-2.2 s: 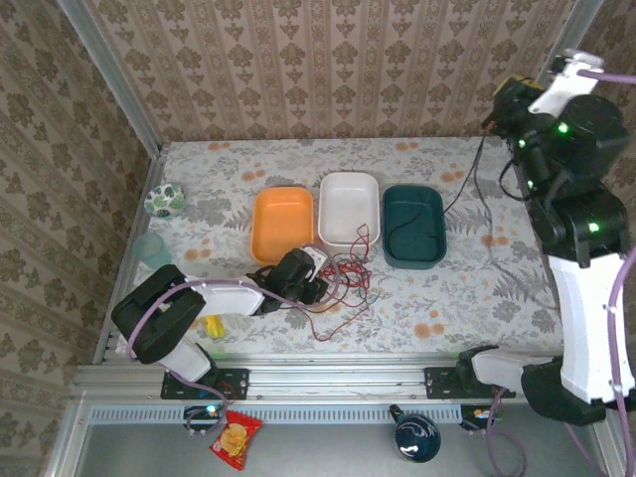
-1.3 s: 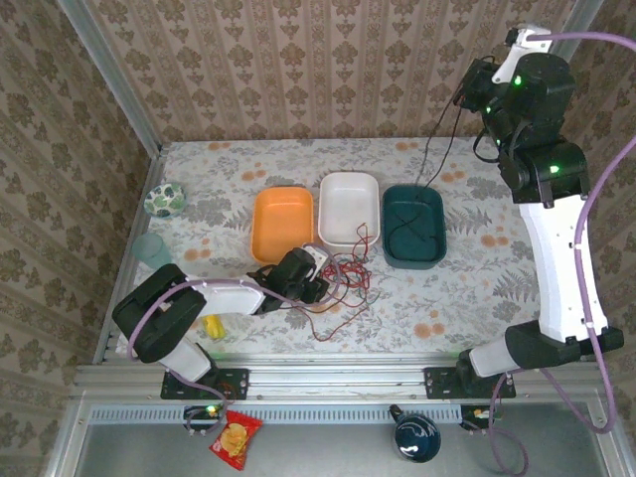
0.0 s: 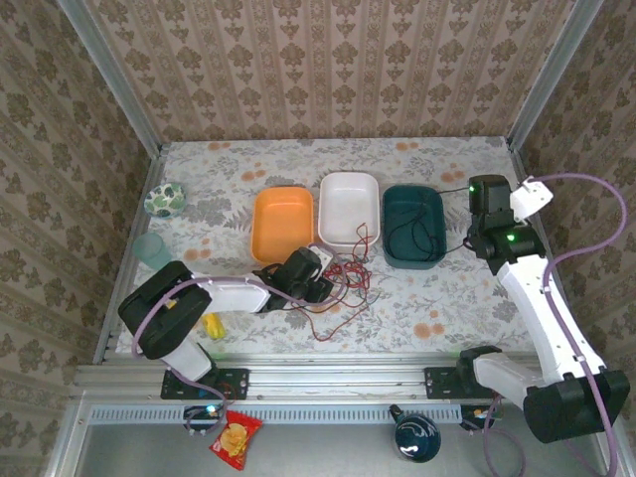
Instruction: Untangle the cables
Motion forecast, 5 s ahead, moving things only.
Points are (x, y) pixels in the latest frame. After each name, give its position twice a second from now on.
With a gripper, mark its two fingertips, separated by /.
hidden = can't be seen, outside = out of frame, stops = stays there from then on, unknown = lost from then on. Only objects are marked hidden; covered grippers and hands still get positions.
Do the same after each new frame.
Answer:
black cable: (425, 223) (418, 226) (412, 225) (407, 222) (405, 221) (405, 221) (404, 222) (403, 223) (404, 222) (406, 221) (406, 215)
robot's left gripper: (315, 276)/(327, 284) (315, 277)/(328, 285) (316, 276)/(329, 285) (317, 277)/(329, 285) (320, 272)/(333, 280) (322, 270)/(335, 278) (322, 270)/(335, 278) (323, 270)/(336, 278) (324, 270)/(337, 278) (327, 265)/(340, 274) (331, 258)/(345, 267)
robot's right gripper: (509, 206)/(509, 206) (510, 216)/(510, 216) (451, 227)/(452, 228) (422, 236)/(422, 236) (407, 223)/(425, 234) (420, 207)/(429, 213) (414, 224)/(414, 224) (411, 249)/(411, 249) (409, 234)/(416, 237) (418, 209)/(441, 219) (427, 244)/(448, 254)

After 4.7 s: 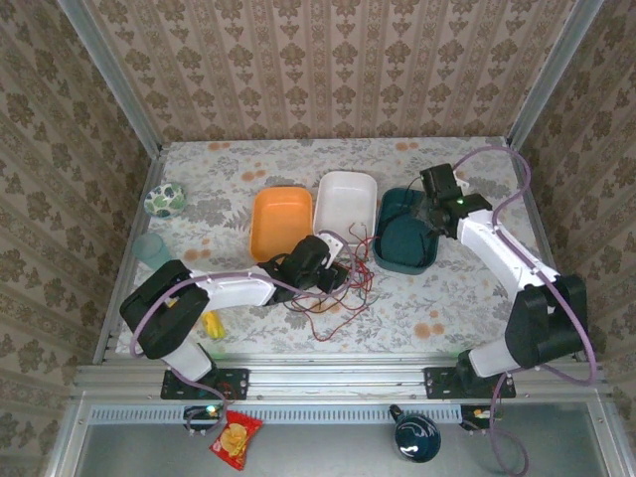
dark teal bin: (406, 232) (406, 225) (407, 215) (411, 205) stops
black cable: (406, 221) (406, 212) (409, 202) (414, 194) stops
black cable: (325, 285) (325, 285) (325, 285) (325, 285) (325, 285) (325, 285) (325, 285) (325, 284) (326, 277) (325, 265) (324, 250)
robot's left gripper: (330, 260)/(343, 269) (331, 258)/(345, 267) (331, 258)/(345, 266) (331, 256)/(346, 265) (331, 255)/(347, 265) (314, 256)/(331, 266) (280, 284)/(294, 288) (286, 288)/(291, 290) (301, 273)/(303, 274) (319, 221)/(321, 222) (324, 198)/(325, 198)
robot's right gripper: (424, 211)/(446, 221) (433, 261)/(440, 265) (436, 237)/(438, 238) (424, 214)/(444, 223) (373, 262)/(389, 262) (362, 267)/(377, 265) (366, 261)/(381, 260) (368, 260)/(383, 259) (363, 260)/(380, 259) (366, 255)/(385, 255) (353, 229)/(367, 224)

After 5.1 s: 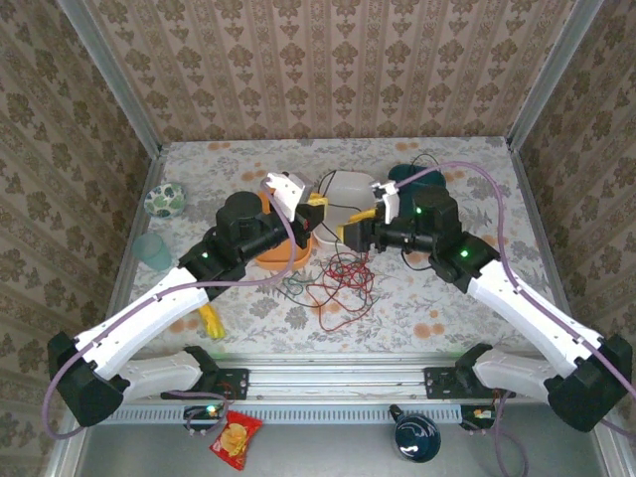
black cable: (324, 245) (328, 242) (360, 209) (395, 175) (438, 135) (453, 129) (451, 145) (445, 158) (431, 156) (424, 146) (413, 170)
robot's left gripper: (326, 200)/(326, 200) (331, 199)/(331, 199) (302, 202)/(326, 213) (304, 233)/(327, 244) (302, 241)/(326, 251) stops
robot's right gripper: (338, 229)/(350, 220) (323, 233)/(327, 229) (350, 177)/(351, 177) (402, 98)/(402, 98) (465, 42)/(466, 42) (482, 8)/(482, 8) (470, 28)/(470, 28) (453, 38)/(453, 39) (437, 44)/(437, 44) (445, 13)/(445, 13) (399, 98)/(399, 98)

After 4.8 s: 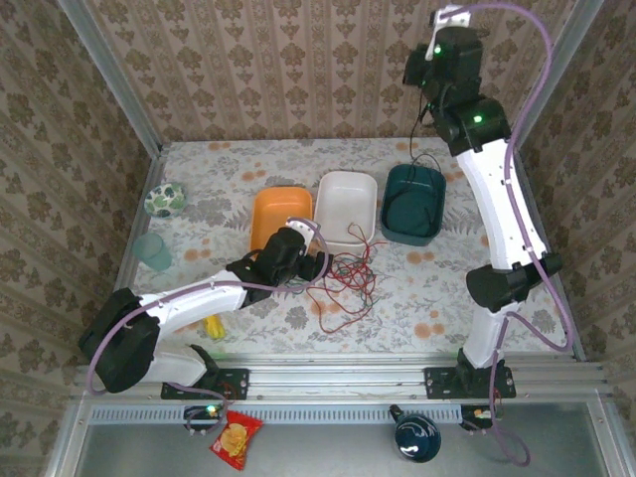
black cable: (417, 154) (408, 188) (409, 199) stops
green cable: (331, 277) (331, 277) (331, 277) (331, 277) (331, 277) (331, 277) (332, 277) (334, 277) (335, 276) (335, 276) (347, 272)
robot's left gripper: (302, 244)/(327, 254) (301, 247)/(326, 257) (303, 248)/(328, 259) (303, 249)/(328, 259) (303, 249)/(328, 259) (302, 248)/(328, 258) (304, 247)/(329, 257) (309, 253)/(333, 264) stops
robot's right gripper: (427, 46)/(427, 46) (395, 137)/(395, 137) (411, 188)/(412, 188) (408, 181)/(408, 181) (399, 199)/(403, 201) (406, 202)/(424, 211) (373, 218)/(391, 219) (359, 242)/(374, 242) (360, 233)/(374, 233) (374, 233)/(389, 234) (373, 246)/(380, 247)

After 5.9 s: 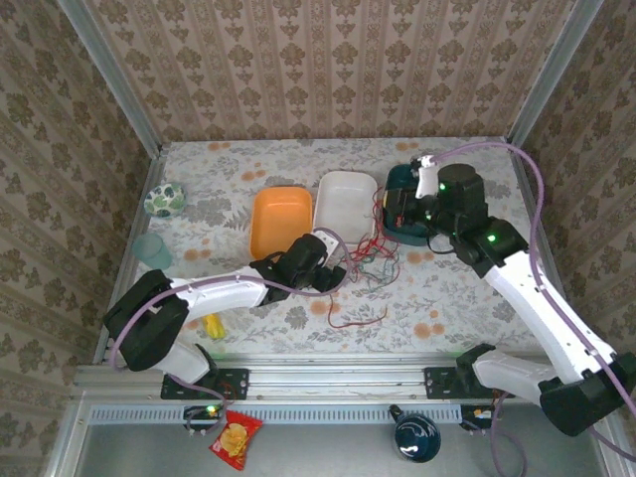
red cable: (374, 240) (375, 226) (366, 254) (356, 253) (343, 250) (330, 244) (317, 237) (315, 238) (316, 241) (333, 235) (304, 229)
red cable: (357, 284) (355, 278) (353, 288) (349, 287) (344, 287) (340, 285) (336, 283) (329, 286) (321, 290) (332, 292) (341, 282)
green cable: (368, 265) (366, 258) (364, 275) (354, 274) (348, 271) (343, 272) (338, 272) (332, 276) (326, 280) (342, 273) (338, 268)
robot's left gripper: (319, 256)/(341, 270) (319, 256)/(342, 270) (333, 219)/(355, 237) (357, 219)/(358, 219) (348, 216)/(348, 216) (341, 204)/(341, 204) (286, 164)/(286, 164) (280, 138)/(281, 138) (313, 155)/(314, 156) (289, 144)/(289, 145) (229, 117)/(229, 117)
robot's right gripper: (386, 195)/(386, 195) (402, 176)/(402, 176) (373, 210)/(373, 210) (359, 223)/(368, 220) (350, 249)/(370, 249) (362, 254)/(362, 254) (386, 273)/(386, 273) (362, 258)/(378, 260) (313, 254)/(331, 247) (354, 277)/(374, 274) (380, 279)/(395, 280)

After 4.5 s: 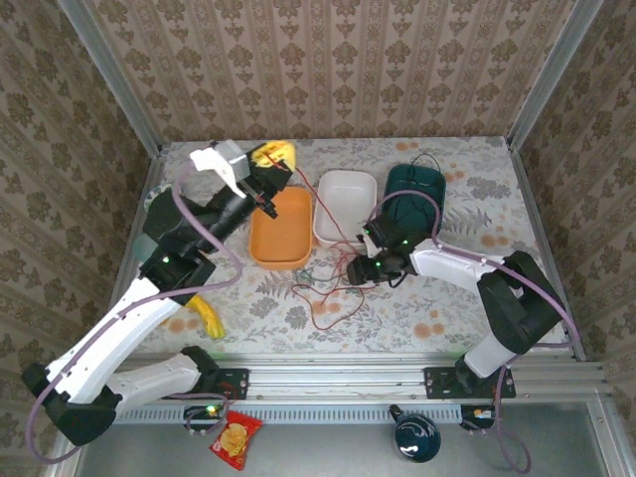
red cable: (333, 235) (304, 229) (303, 234) (281, 232) (259, 231) (263, 227) (273, 223) (282, 220) stops
red cable: (332, 292) (341, 282) (336, 286) (337, 289) (339, 292) (340, 292) stops
green cable: (342, 273) (338, 268) (327, 272) (331, 274) (335, 275) (338, 275) (341, 275) stops
robot's left gripper: (290, 145)/(291, 146) (230, 117)/(231, 118) (267, 125)/(268, 126) (277, 145)/(277, 146) (181, 127)/(182, 128) (171, 75)/(172, 75) (219, 104)/(220, 104) (276, 187)/(276, 187) (283, 204)/(291, 203) (289, 182)/(317, 184) (318, 228)/(341, 238)
robot's right gripper: (353, 277)/(373, 273) (380, 279)/(395, 280) (346, 258)/(365, 254) (320, 248)/(340, 245) (341, 264)/(359, 261) (353, 257)/(372, 255) (354, 252)/(373, 249) (356, 250)/(375, 247) (365, 245)/(385, 243) (384, 241)/(405, 244) (384, 254)/(394, 255)

